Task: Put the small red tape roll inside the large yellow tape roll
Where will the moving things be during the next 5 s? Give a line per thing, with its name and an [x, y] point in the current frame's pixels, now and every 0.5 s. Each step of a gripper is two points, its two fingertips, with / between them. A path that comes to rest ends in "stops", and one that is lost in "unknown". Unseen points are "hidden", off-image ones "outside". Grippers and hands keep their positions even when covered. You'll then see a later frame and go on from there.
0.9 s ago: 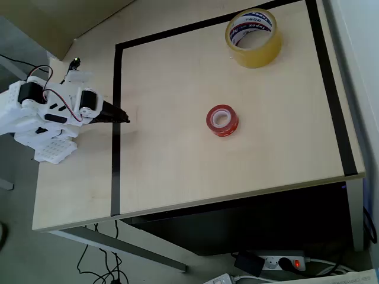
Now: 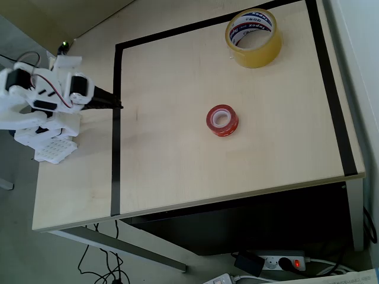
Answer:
small red tape roll: [222, 120] [222, 120] [222, 120] [222, 120] [220, 120] [218, 120] [215, 120] [199, 118] [201, 107] [228, 53] [243, 38]
gripper: [123, 104]/[123, 104] [147, 118]/[147, 118] [182, 136]/[194, 133] [200, 129]/[221, 123] [212, 118]/[237, 105] [217, 117]/[243, 103] [220, 120]/[243, 108] [206, 117]/[221, 109] [207, 110]/[211, 108] [238, 53]/[240, 48] outside

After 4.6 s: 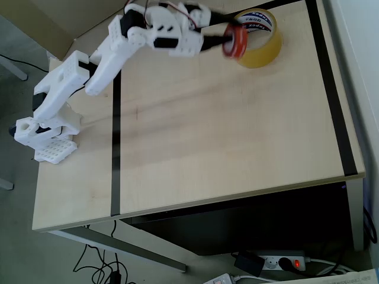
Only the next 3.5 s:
small red tape roll: [235, 40] [245, 37] [256, 34] [257, 38] [254, 42] stops
gripper: [242, 33]/[243, 27] outside [257, 11]/[257, 3] [256, 21]/[258, 8] [219, 46]/[219, 46] [148, 72]/[148, 72] [123, 103]/[123, 103] [125, 114]/[125, 114]

